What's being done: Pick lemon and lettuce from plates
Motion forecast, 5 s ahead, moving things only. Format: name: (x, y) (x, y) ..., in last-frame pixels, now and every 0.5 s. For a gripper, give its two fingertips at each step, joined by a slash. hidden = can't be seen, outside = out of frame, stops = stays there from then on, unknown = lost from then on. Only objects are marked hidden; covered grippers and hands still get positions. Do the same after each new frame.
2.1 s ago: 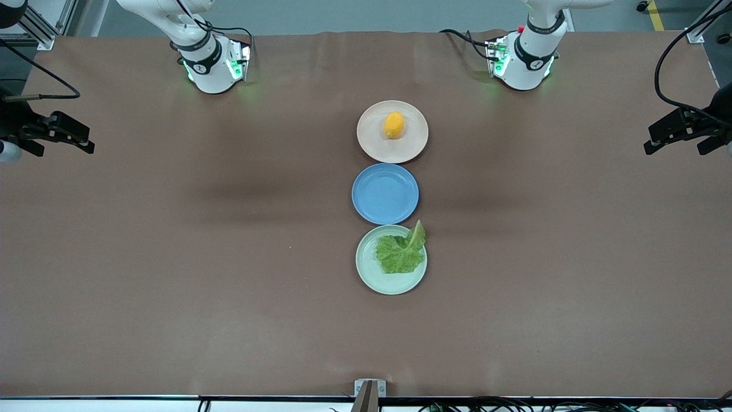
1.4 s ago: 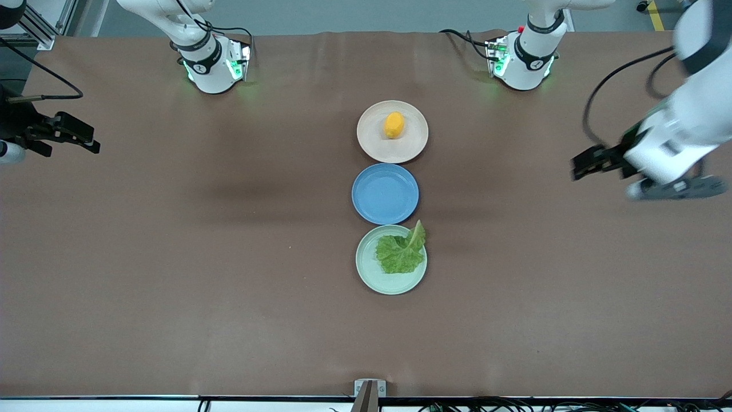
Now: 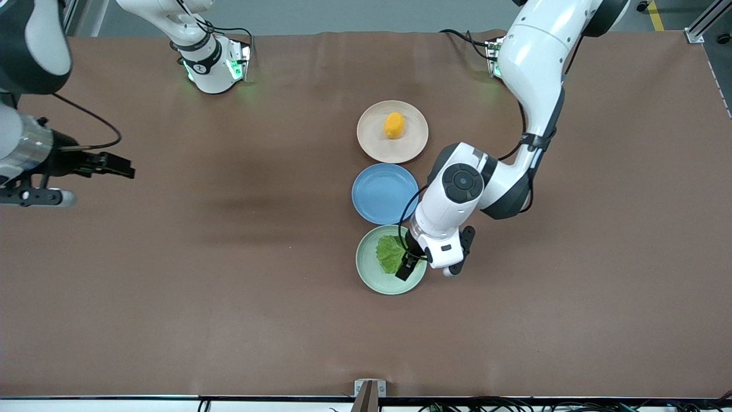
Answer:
yellow lemon: (393, 125) (393, 125) (393, 125) (393, 125) (393, 125) (393, 125) (393, 125) (393, 125) (391, 133) (327, 158) (263, 184)
green lettuce leaf: (401, 251) (401, 251) (401, 251) (400, 252) (400, 252) (400, 252) (402, 255) (412, 251) (463, 243) (486, 236) (509, 228)
robot's left gripper: (400, 274)/(413, 246) (384, 266)/(395, 238) (384, 264)/(395, 236) (388, 263)/(398, 237) (390, 260)/(399, 237) (391, 255)/(396, 242) (394, 253)/(395, 251) (405, 249)/(405, 247) (457, 238)/(458, 236) (499, 220)/(500, 218) (510, 218)/(511, 216)
robot's right gripper: (93, 173)/(132, 174) (162, 139)/(200, 145) (269, 109)/(303, 117) (345, 111)/(373, 120) (372, 120)/(397, 130) (381, 122)/(406, 131) (383, 122)/(406, 131) (383, 124)/(404, 133) (386, 131)/(403, 139) (346, 156)/(365, 164) (255, 190)/(275, 196)

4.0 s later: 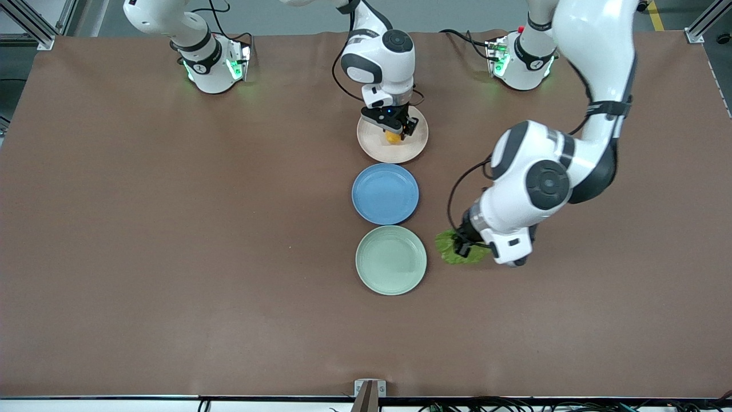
yellow lemon: (393, 132) (330, 157) (266, 183) (214, 198) (199, 194) (204, 195) (207, 202) (207, 208) stops
green lettuce leaf: (462, 244) (485, 236) (508, 228) (517, 230) (514, 234) stops
robot's left gripper: (455, 239)/(456, 237) (499, 220)/(500, 218) (509, 218)/(510, 216) (511, 227)/(512, 225) (508, 233)/(514, 226) (515, 244)/(533, 225) (541, 219)/(571, 210) (588, 175)/(626, 172) (610, 155)/(654, 154) (624, 150)/(671, 149) (629, 150)/(677, 150)
robot's right gripper: (386, 131)/(403, 138) (349, 154)/(368, 162) (257, 189)/(278, 195) (204, 199)/(224, 201) (186, 196)/(206, 194) (194, 200)/(213, 197) (197, 207)/(216, 204) (197, 212)/(216, 210) (186, 215)/(215, 211) (124, 209)/(157, 206) (73, 212)/(112, 210)

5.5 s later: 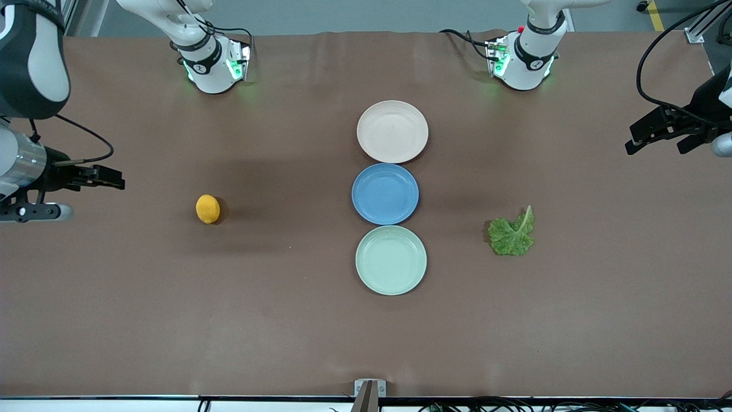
robot's right gripper: (81, 186)/(122, 185) (73, 183)/(116, 181) (39, 178)/(84, 180) (47, 174)/(92, 174) (53, 172)/(97, 172) (49, 158)/(94, 158) (38, 144)/(84, 145) (46, 142)/(92, 141) (42, 140)/(89, 140) (42, 151)/(88, 151) (43, 153)/(88, 154)

